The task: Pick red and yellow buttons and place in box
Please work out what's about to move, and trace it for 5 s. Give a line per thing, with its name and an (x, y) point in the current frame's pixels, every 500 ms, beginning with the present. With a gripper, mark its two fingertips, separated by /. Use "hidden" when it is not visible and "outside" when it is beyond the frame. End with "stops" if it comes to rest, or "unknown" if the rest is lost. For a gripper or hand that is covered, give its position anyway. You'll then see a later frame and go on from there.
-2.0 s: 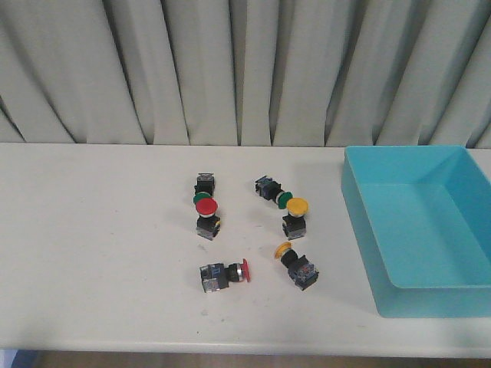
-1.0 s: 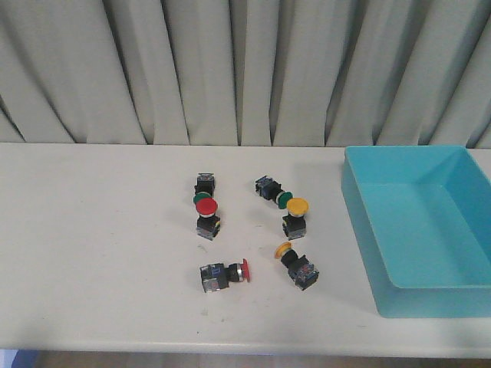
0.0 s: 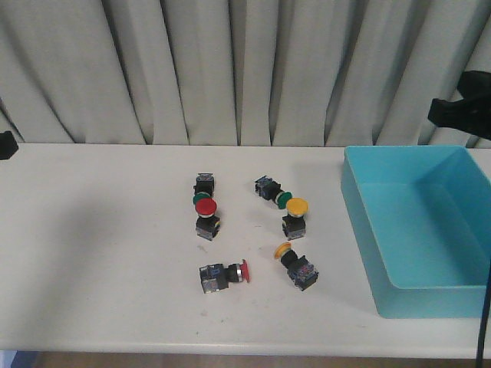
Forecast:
red mushroom push button: (207, 219) (207, 219) (207, 219) (207, 219) (207, 219) (207, 218) (206, 218) (206, 218) (232, 192) (275, 162) (308, 174)
robot's left gripper: outside outside outside/(5, 65) (63, 57)/(110, 59) (194, 139)/(227, 146) (193, 189)/(224, 197) (193, 203)/(223, 211) (196, 213)/(219, 220) (211, 195)/(228, 198) (273, 156)/(292, 155) (296, 170)/(314, 170)
robot's right gripper: (463, 83)/(463, 83) (460, 76)/(462, 76) (432, 97)/(482, 91) (433, 121)/(480, 116) (431, 129)/(477, 124) (424, 136)/(468, 132) (423, 136)/(467, 134) (390, 143)/(432, 135) (387, 150)/(429, 139) (303, 210)/(333, 183) (300, 201)/(331, 173)

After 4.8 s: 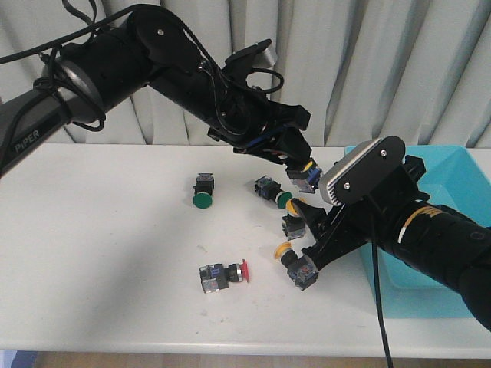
red mushroom push button: (301, 169) (317, 181) hidden hidden hidden (420, 118) (417, 175) (391, 198) (378, 218) stops
robot's left gripper: (291, 160)/(308, 158) (311, 171)/(329, 171) (320, 160)/(339, 162) (331, 165)/(353, 169) (312, 155)/(347, 167) (160, 59)/(169, 65) (165, 74)/(165, 74) (180, 61)/(180, 61) (189, 44)/(197, 48) (237, 73)/(275, 86) (278, 153)/(310, 163)
robot's right gripper: (300, 202)/(331, 175) (300, 200)/(331, 173) (309, 191)/(324, 179) (316, 197)/(331, 185) (321, 185)/(337, 174) (393, 149)/(412, 143) (402, 207)/(417, 206) (380, 228)/(394, 228) (379, 198)/(408, 196) (414, 126)/(450, 123) (464, 116)/outside

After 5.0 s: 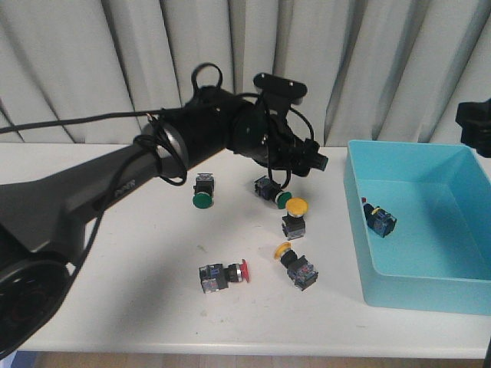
yellow mushroom push button: (295, 219) (295, 219) (295, 219) (295, 219) (290, 194) (283, 142) (300, 131) (319, 135) (331, 141) (330, 142) (351, 138)
robot's left gripper: (279, 153)/(310, 164) (286, 176)/(316, 186) (289, 200)/(318, 211) (293, 207)/(310, 213) (299, 194)/(317, 200) (268, 109)/(290, 112) (290, 97)/(315, 95) (317, 111)/(344, 109) (322, 117)/(349, 116) (327, 105)/(354, 109) (314, 76)/(349, 76)
robot's right gripper: (465, 115)/outside (433, 126)/(477, 120) (433, 127)/(477, 121) (433, 127)/(477, 121) (427, 131)/(470, 123) (328, 185)/(359, 163) (305, 176)/(335, 151) (305, 165)/(337, 140) (309, 158)/(333, 141) (309, 156)/(333, 139) (313, 163)/(336, 146)

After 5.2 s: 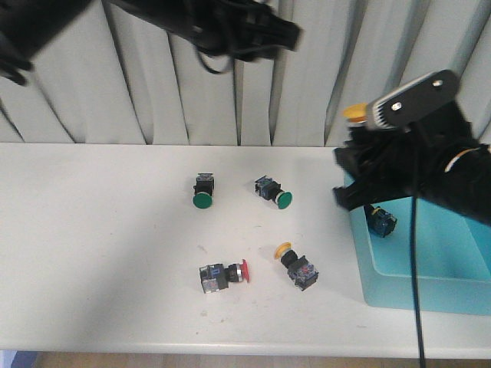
yellow mushroom push button: (362, 136) (394, 173) (425, 209) (418, 223) (412, 235) stops
robot's left gripper: (246, 44)/(265, 48) (157, 33)/(157, 33) (159, 95)/(159, 95) (160, 96)/(160, 96) (159, 98)/(159, 98) (159, 97)/(159, 97) (160, 97)/(160, 97) (159, 97)/(159, 97) (125, 91)/(125, 91) outside outside
robot's right gripper: (344, 155)/(368, 142) (418, 181)/(443, 179) (407, 225)/(428, 225) (400, 246)/(421, 245) (417, 156)/(446, 155) outside outside stops

